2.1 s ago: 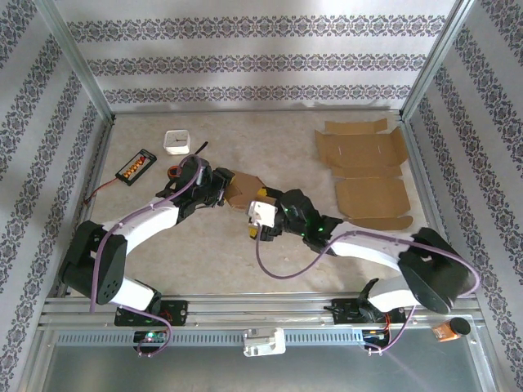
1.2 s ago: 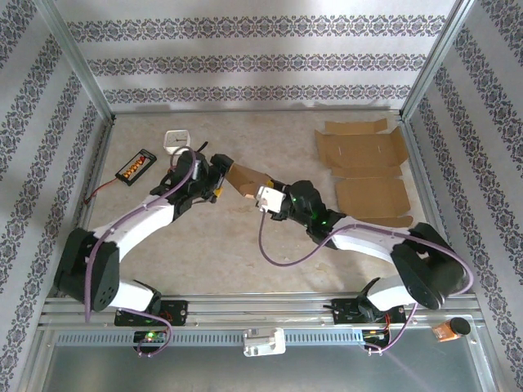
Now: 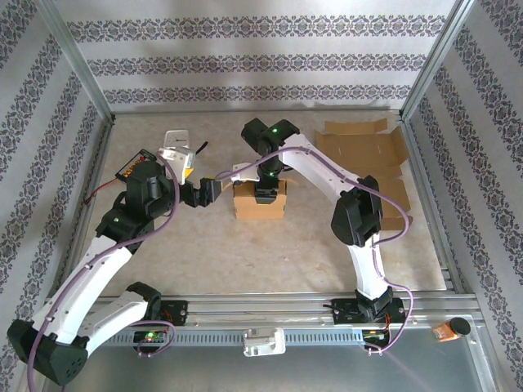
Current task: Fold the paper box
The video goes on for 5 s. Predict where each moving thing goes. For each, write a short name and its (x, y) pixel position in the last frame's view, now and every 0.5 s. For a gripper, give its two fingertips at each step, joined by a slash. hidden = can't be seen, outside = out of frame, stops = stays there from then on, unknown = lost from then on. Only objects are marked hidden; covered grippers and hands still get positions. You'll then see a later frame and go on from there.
robot's left gripper: (194, 168)/(220, 178) (197, 167)/(223, 175) (204, 174)/(228, 184) (209, 178)/(231, 188) (217, 184)/(233, 191) (223, 184)/(229, 186) (229, 184)/(229, 184) (231, 184)/(231, 184) (231, 183)/(231, 183) (233, 185)/(233, 185) (230, 189)/(230, 189)
robot's right gripper: (262, 200)/(261, 185) (252, 183)/(259, 163) (284, 172)/(298, 167) (286, 179)/(294, 176) (287, 181)/(291, 180) (286, 182)/(290, 180) (285, 182)/(288, 181) (285, 180)/(286, 180) (282, 182)/(284, 182) stops

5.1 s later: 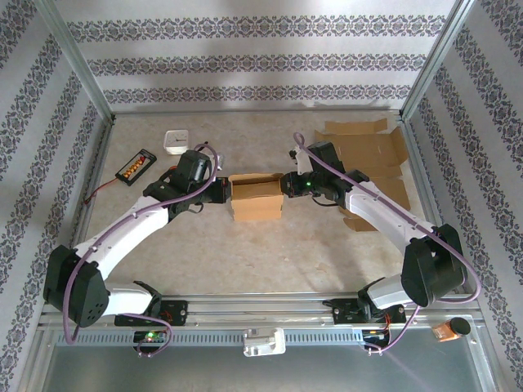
robot's left gripper: (231, 189)/(231, 189) (232, 190)/(232, 190) (231, 195)/(231, 195) (231, 195)/(231, 195) (231, 194)/(231, 194) (231, 194)/(231, 194) (228, 198)/(236, 197) (215, 191)/(229, 186) (223, 186)/(231, 180) (226, 182)/(231, 177) (226, 188)/(229, 185)
robot's right gripper: (280, 185)/(283, 185) (280, 186)/(283, 185) (279, 187)/(282, 187) (278, 189)/(289, 189) (285, 173)/(295, 182) (275, 176)/(284, 186) (277, 179)/(283, 187) (277, 180)/(282, 186) (275, 181)/(282, 187) stops

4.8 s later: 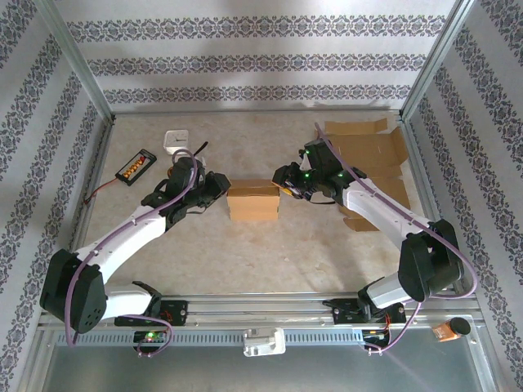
small brown cardboard box: (253, 200) (253, 201) (253, 201) (253, 201) (254, 211) (259, 245) (263, 240) (247, 180) (236, 133) (242, 136) (242, 136)
robot's left gripper: (226, 186)/(229, 183) (220, 192)/(228, 185) (222, 194)/(229, 190) (218, 196)/(229, 189) (229, 206)/(235, 203) (217, 239)/(235, 232) (242, 241)/(249, 239) (225, 164)/(232, 160) (217, 133)/(226, 125) (211, 126)/(227, 116) (248, 159)/(267, 156)
robot's right gripper: (273, 182)/(280, 187) (274, 177)/(286, 184) (279, 191)/(284, 194) (275, 185)/(285, 190) (274, 202)/(281, 204) (282, 236)/(303, 241) (276, 240)/(284, 243) (257, 162)/(264, 165) (247, 127)/(257, 131) (266, 101)/(286, 108) (319, 126)/(346, 127)

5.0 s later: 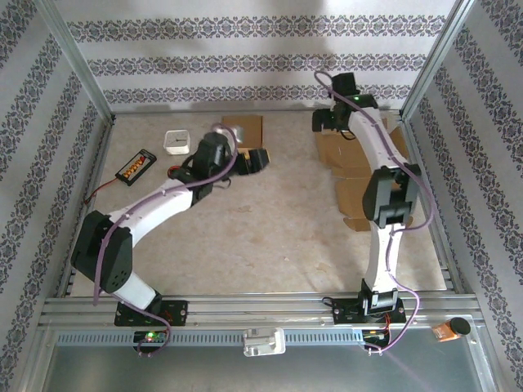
flat brown cardboard box blank: (366, 173) (366, 173) (371, 173) (346, 186) (321, 198) (297, 211) (296, 212) (296, 216) (295, 203) stops
robot's left gripper: (248, 157)/(266, 155) (239, 181)/(260, 183) (233, 179)/(255, 179) (216, 181)/(236, 174) (204, 193)/(224, 183) (212, 208)/(230, 199) (220, 198)/(236, 190) (234, 199)/(235, 198) (244, 164)/(244, 164) (253, 162)/(253, 162) (255, 160)/(255, 160)
robot's right gripper: (320, 126)/(346, 126) (310, 150)/(326, 145) (323, 151)/(323, 151) (296, 182)/(296, 182) (244, 216)/(254, 208) (283, 149)/(306, 141) (292, 169)/(298, 167) (293, 173)/(297, 171) (286, 147)/(308, 134) (283, 148)/(290, 123) (279, 152)/(279, 142)

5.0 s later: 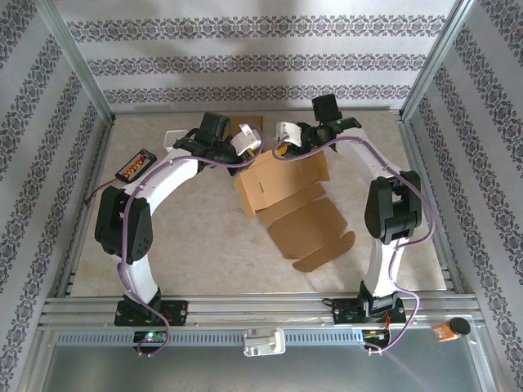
flat brown cardboard box blank: (293, 207) (270, 198) (259, 205) (260, 205) (261, 205) (259, 206) (254, 212) (253, 215) (254, 214) (256, 214) (259, 215)
robot's left gripper: (255, 159)/(255, 159) (247, 138)/(256, 146) (220, 133)/(231, 129) (236, 140)/(242, 133) (241, 140)/(245, 136) (253, 158)/(256, 155) (248, 163)/(255, 159) (229, 183)/(240, 186) (221, 206)/(234, 208) (229, 203)/(239, 205) (250, 205)/(259, 206)
robot's right gripper: (279, 152)/(279, 142) (279, 148)/(280, 145) (282, 155)/(283, 152) (282, 156)/(283, 154) (281, 156)/(282, 154) (280, 156)/(281, 154) (277, 160)/(278, 158) stops

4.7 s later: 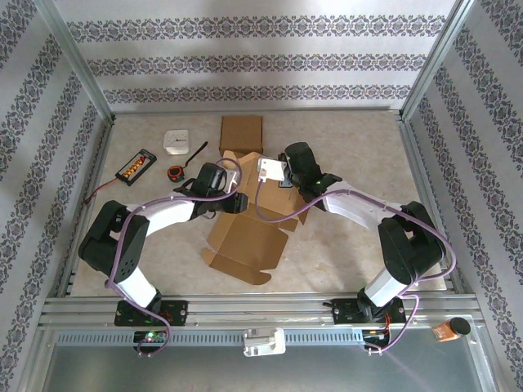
flat brown cardboard box blank: (257, 214) (261, 215) (261, 217) (261, 216) (261, 210) (254, 208) (248, 209) (246, 208) (245, 209) (236, 216) (231, 216)
robot's left gripper: (237, 201)/(246, 203) (252, 207)/(261, 209) (217, 168)/(233, 169) (220, 182)/(230, 181) (230, 175)/(231, 175) (240, 168)/(240, 168) (242, 165)/(242, 165) (243, 164)/(243, 164) (243, 164)/(243, 164) (250, 173)/(251, 174) (248, 172)/(248, 172)
robot's right gripper: (279, 163)/(279, 160) (279, 162)/(279, 160) (279, 162)/(279, 160) (278, 163)/(278, 160) (270, 178)/(272, 166) (298, 113)/(316, 107) (290, 162)/(298, 171) (284, 164)/(290, 175) (275, 172)/(281, 182) (274, 181)/(281, 188) (282, 174)/(296, 177)

